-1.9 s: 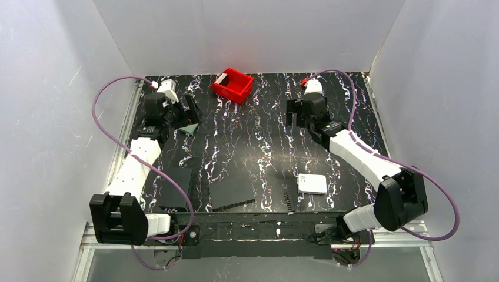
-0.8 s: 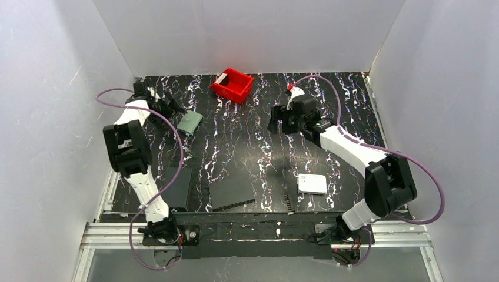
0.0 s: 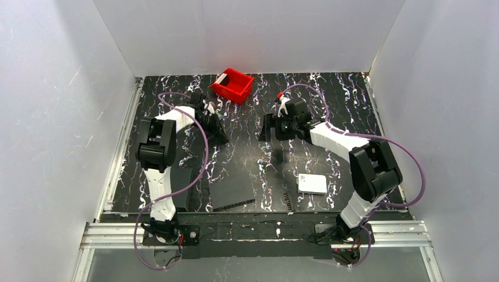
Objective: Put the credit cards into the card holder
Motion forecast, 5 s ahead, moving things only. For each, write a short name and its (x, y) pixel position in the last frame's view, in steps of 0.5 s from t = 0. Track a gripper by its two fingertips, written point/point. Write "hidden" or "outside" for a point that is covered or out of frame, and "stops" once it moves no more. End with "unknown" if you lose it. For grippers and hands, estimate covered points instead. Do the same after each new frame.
green card holder: hidden hidden (208, 116) (213, 119) (253, 153) stops
robot's left gripper: (225, 140)/(227, 139) (217, 145)/(226, 137) (193, 119)/(196, 113) (200, 112)/(201, 111) (238, 132)/(239, 132) (246, 142)/(247, 141) (248, 143)/(248, 142) (249, 143)/(250, 143) (246, 144)/(252, 139) (243, 147)/(250, 147) (241, 148)/(254, 149)
robot's right gripper: (260, 138)/(275, 137) (256, 143)/(271, 143) (254, 145)/(270, 144) (255, 144)/(271, 143) (254, 147)/(270, 146) (257, 144)/(267, 148) (262, 143)/(269, 148) (258, 142)/(263, 147) stops

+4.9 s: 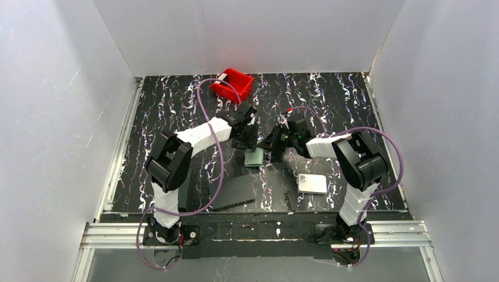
robot's left gripper: (245, 149)/(255, 150) (250, 150)/(254, 151) (237, 154)/(238, 154) (235, 156)/(236, 156) (238, 156)/(238, 156) (237, 157)/(238, 157) (235, 159)/(236, 159) (233, 160)/(233, 160) stops
robot's right gripper: (260, 146)/(261, 146) (260, 146)/(261, 146) (261, 146)/(261, 146) (266, 140)/(280, 139) (246, 159)/(261, 148) (256, 154)/(266, 146) (269, 142)/(278, 139) (264, 144)/(270, 145) (263, 142)/(267, 142) stops

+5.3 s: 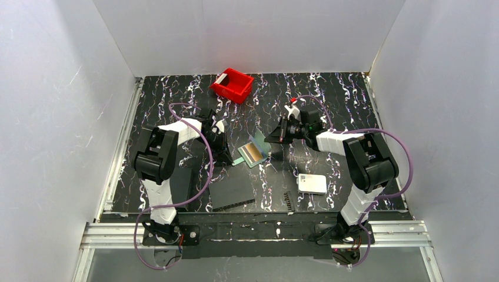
robot's left gripper: (232, 162)/(233, 162) (232, 161)/(234, 161) (234, 141)/(241, 138) (243, 152)/(244, 151) (242, 156)/(242, 156) stops
robot's right gripper: (265, 140)/(265, 140) (267, 141)/(267, 141) (275, 149)/(276, 149) (269, 142)/(280, 141) (238, 155)/(250, 144) (243, 165)/(253, 150) (247, 164)/(256, 152) (250, 163)/(258, 153) (254, 157)/(259, 151) (259, 146)/(267, 141) (258, 136)/(270, 131)

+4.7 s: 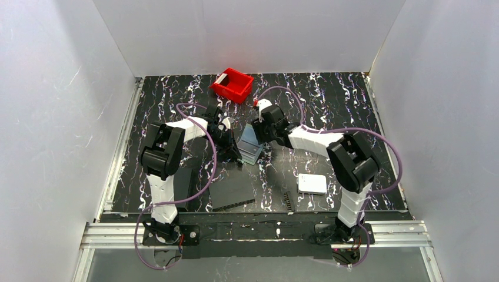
robot's left gripper: (241, 158)/(241, 158) (238, 154)/(240, 153) (249, 144)/(250, 143) (243, 151)/(244, 151) (237, 148)/(240, 148) (216, 95)/(232, 91) (211, 96)/(224, 87) (208, 126)/(221, 117) (214, 144)/(228, 136) (212, 138)/(227, 129) (219, 100)/(226, 87)
robot's right gripper: (257, 137)/(267, 133) (260, 138)/(276, 132) (258, 132)/(271, 129) (266, 141)/(268, 141) (265, 150)/(267, 150) (264, 140)/(272, 141) (253, 109)/(267, 114) (239, 92)/(253, 98) (237, 91)/(250, 96) (237, 90)/(252, 95) (259, 93)/(278, 97)

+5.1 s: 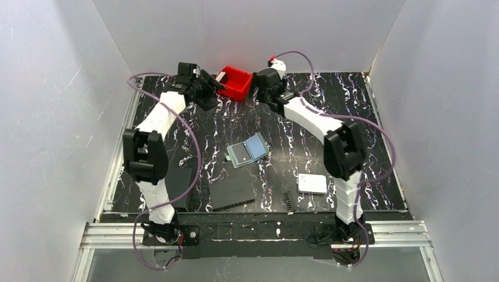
red plastic bin: (233, 83) (235, 83) (235, 83) (235, 83) (235, 83) (235, 83) (236, 84) (237, 93) (240, 106) (244, 116) (243, 118)
stack of credit cards: (221, 76) (222, 76) (222, 76) (222, 76) (222, 76) (222, 76) (222, 77) (223, 85) (226, 98) (230, 107) (230, 109)
robot's left gripper: (217, 103)/(226, 89) (222, 95)/(227, 81) (225, 93)/(228, 83) (225, 91)/(227, 85) (225, 88)/(226, 84) (225, 87)/(226, 85) (226, 88)/(226, 87) (226, 99)/(226, 98) (230, 116)/(231, 114) (234, 123)/(235, 121) (216, 125)/(230, 112)
robot's right gripper: (253, 92)/(271, 96) (275, 108)/(294, 112) (287, 108)/(306, 114) (288, 109)/(307, 114) (288, 109)/(307, 115) (289, 109)/(308, 114) (288, 109)/(307, 114) (288, 108)/(307, 114) (288, 110)/(306, 115) stops

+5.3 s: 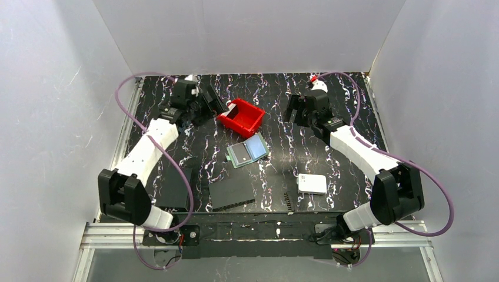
robot's left gripper: (211, 119)/(228, 108) (209, 99)/(229, 101) (221, 100)/(240, 107) (219, 109)/(236, 117) (218, 106)/(231, 113) (222, 107)/(228, 111) stops
robot's right gripper: (285, 114)/(304, 118) (277, 120)/(295, 120) (275, 120)/(293, 119) stops

